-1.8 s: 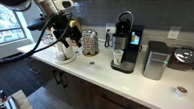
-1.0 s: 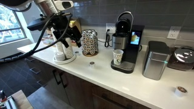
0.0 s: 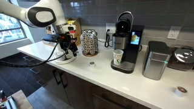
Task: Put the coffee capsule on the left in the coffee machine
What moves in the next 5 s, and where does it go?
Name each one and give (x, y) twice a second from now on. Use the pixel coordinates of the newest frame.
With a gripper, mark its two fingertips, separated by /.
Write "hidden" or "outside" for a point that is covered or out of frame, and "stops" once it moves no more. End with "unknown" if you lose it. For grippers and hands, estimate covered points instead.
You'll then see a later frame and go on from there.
white coffee capsule: (92, 64) (92, 64) (92, 64) (92, 64) (92, 64) (92, 64) (92, 64) (92, 64) (93, 61) (94, 58) (94, 55)
gripper: (76, 56)/(68, 54) (78, 58)/(70, 56) (83, 61)/(76, 58) (89, 62)/(82, 59) (93, 63)/(86, 60) (95, 64)/(88, 61) (95, 65)/(89, 62) (95, 65)/(90, 63) (95, 65)/(91, 63) (97, 60)/(92, 59) (96, 52)/(92, 51)

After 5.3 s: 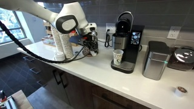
white coffee capsule: (94, 53) (98, 41) (104, 25) (105, 25) (110, 23) (118, 26) (120, 30) (120, 32) (120, 33) (120, 35) (120, 35)
gripper: (96, 52)/(92, 51) (101, 40)/(96, 39) (108, 24)/(102, 24) (108, 24)/(102, 24) (112, 21)/(106, 21) (120, 23)/(114, 24) (123, 28)/(116, 28) (123, 30)/(116, 30) (123, 31)/(117, 31) (122, 32)/(116, 32) (125, 32)/(115, 31)

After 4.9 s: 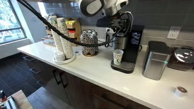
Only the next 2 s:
gripper: (124, 32)/(116, 32) (126, 30)/(115, 30) (127, 25)/(115, 26) (125, 16)/(111, 19) (114, 12)/(99, 14)

